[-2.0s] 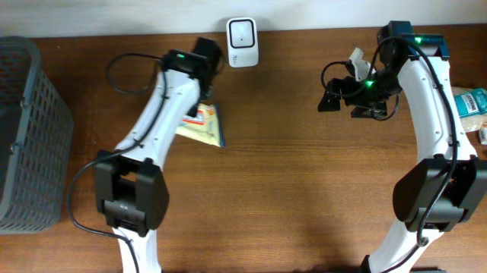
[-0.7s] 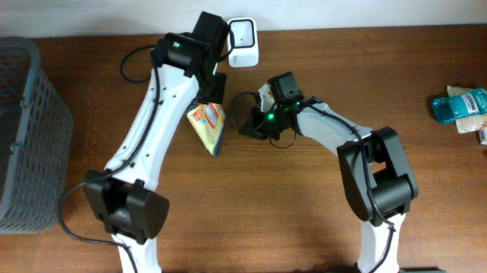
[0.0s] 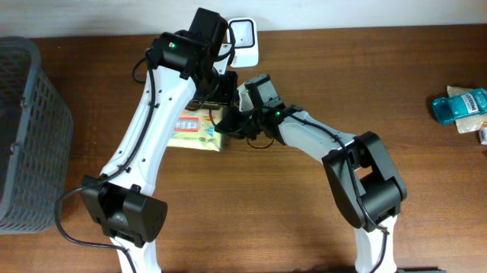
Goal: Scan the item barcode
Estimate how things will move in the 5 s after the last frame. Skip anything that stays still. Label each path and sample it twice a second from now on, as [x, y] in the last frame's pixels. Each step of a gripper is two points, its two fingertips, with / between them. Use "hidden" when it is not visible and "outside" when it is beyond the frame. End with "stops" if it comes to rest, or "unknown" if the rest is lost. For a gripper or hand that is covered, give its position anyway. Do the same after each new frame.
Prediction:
yellow printed packet: [181, 128] [181, 128] [181, 128] [177, 128] [200, 123] [271, 113] [348, 124] [364, 126] [364, 126] [368, 124] [354, 120]
robot's left gripper: [216, 97]/[233, 98] [149, 89]/[169, 88] [105, 104]/[145, 96] [103, 105]/[145, 96] [103, 106]/[145, 97] [104, 104]/[145, 95] [104, 104]/[145, 95] [112, 102]/[152, 92] stops
robot's right gripper: [217, 127]/[217, 127] [244, 112]/[264, 121] [208, 132]/[235, 131] [199, 132]/[223, 130] [219, 132]/[219, 132] [289, 85]/[289, 85] [329, 93]/[329, 92] [320, 126]/[354, 118] [323, 139]/[351, 133] [333, 140]/[351, 137] [327, 113]/[327, 113]

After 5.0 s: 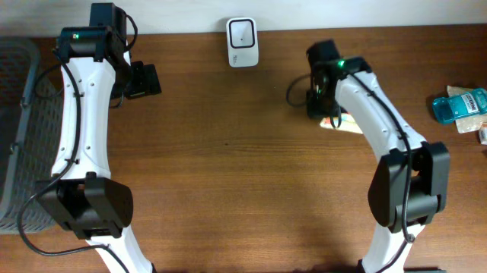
yellow printed packet: [354, 120] [254, 108] [212, 159] [212, 159] [212, 159] [212, 159] [215, 157] [222, 152] [179, 118] [182, 120] [188, 124]
robot's left gripper: [112, 101]/[152, 91] [112, 99]/[152, 89] [114, 101]/[150, 92] [139, 158]/[175, 147] [131, 173]/[169, 158] [171, 190]/[195, 172] [188, 173]/[200, 163] [196, 168]/[196, 168] [126, 104]/[126, 104] [108, 114]/[108, 114] [195, 127]/[200, 130]
robot's right gripper: [327, 113]/[327, 113] [260, 85]/[260, 85] [278, 94]/[282, 95] [285, 88]/[318, 95] [286, 88]/[319, 94] [286, 88]/[319, 95] [286, 87]/[318, 94] [290, 114]/[300, 116] [290, 115]/[300, 117] [290, 115]/[300, 117] [296, 119]/[308, 121]

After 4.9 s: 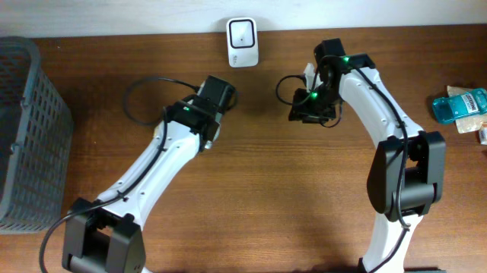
yellow printed packet: [187, 123] [195, 134] [198, 138] [201, 138] [236, 137] [263, 137] [249, 136] [239, 135] stops
robot's left gripper: [186, 124]/[186, 125] [201, 113]/[226, 118] [126, 120]/[152, 115] [126, 120]/[153, 115] [127, 121]/[157, 115] [185, 112]/[185, 112] [197, 118]/[197, 118] [197, 117]/[197, 117] [225, 128]/[225, 128] [212, 135]/[212, 135] [175, 111]/[187, 108]
robot's right gripper: [292, 118]/[304, 120] [296, 113]/[304, 115] [216, 125]/[216, 125] [230, 146]/[230, 146] [283, 131]/[283, 131] [280, 125]/[280, 125] [280, 146]/[280, 146] [259, 139]/[259, 139] [254, 126]/[254, 126] [270, 132]/[270, 132] [274, 111]/[306, 113]

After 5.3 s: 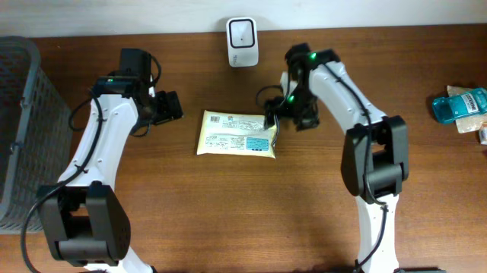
yellow printed packet: [237, 134] [231, 134] [239, 133] [243, 133] [248, 133] [252, 133] [237, 121] [186, 99] [144, 92] [153, 103] [194, 133]
robot's left gripper: [141, 124]/[176, 113] [138, 126]/[173, 115] [138, 126]/[173, 115] [149, 129]/[182, 117] [190, 141]/[214, 131] [216, 138]/[227, 135] [212, 136]/[212, 136] [143, 82]/[143, 82] [106, 88]/[106, 88] [157, 108]/[157, 108] [223, 130]/[251, 141]
robot's right gripper: [266, 128]/[296, 130] [253, 138]/[261, 138] [290, 111]/[290, 111] [275, 104]/[311, 102] [269, 112]/[303, 111] [268, 130]/[293, 133] [272, 132]/[302, 136] [289, 110]/[321, 114] [290, 110]/[322, 114] [290, 112]/[323, 115] [304, 106]/[337, 112]

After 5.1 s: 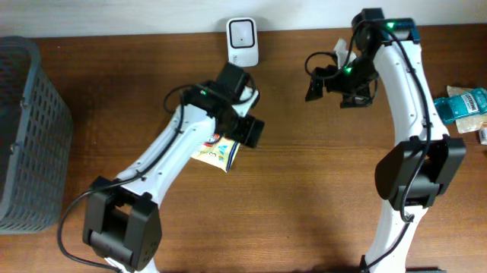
yellow printed packet: [202, 139] [202, 139] [202, 139] [208, 140] [217, 141] [228, 138] [251, 132] [252, 131] [252, 131] [252, 126] [247, 92]
robot's left gripper: [228, 126]/[258, 136] [135, 102]/[161, 96] [102, 113]/[133, 100] [101, 116]/[135, 100] stops
robot's right gripper: [306, 99]/[338, 106] [236, 100]/[252, 96] [212, 140]/[215, 139] [254, 146]/[254, 146] [226, 103]/[226, 103] [211, 132]/[211, 132] [259, 125]/[261, 125] [250, 143]/[269, 120] [244, 141]/[260, 116] [250, 131]/[255, 124] [247, 106]/[247, 106]

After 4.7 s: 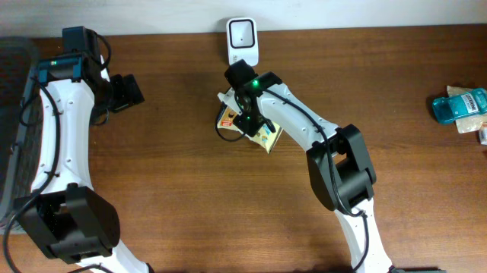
yellow printed packet: [251, 123] [243, 72] [240, 42] [271, 43] [339, 57] [403, 89] [467, 121] [479, 127] hidden [479, 127] [479, 127]
robot's right gripper: [252, 125]/[252, 124] [242, 68]/[242, 68] [248, 34]/[248, 34] [252, 45]/[252, 45] [419, 39]/[419, 39] outside outside [471, 51]/outside [351, 96]/[398, 108] [324, 143]/[368, 151] [326, 136]/[368, 140]

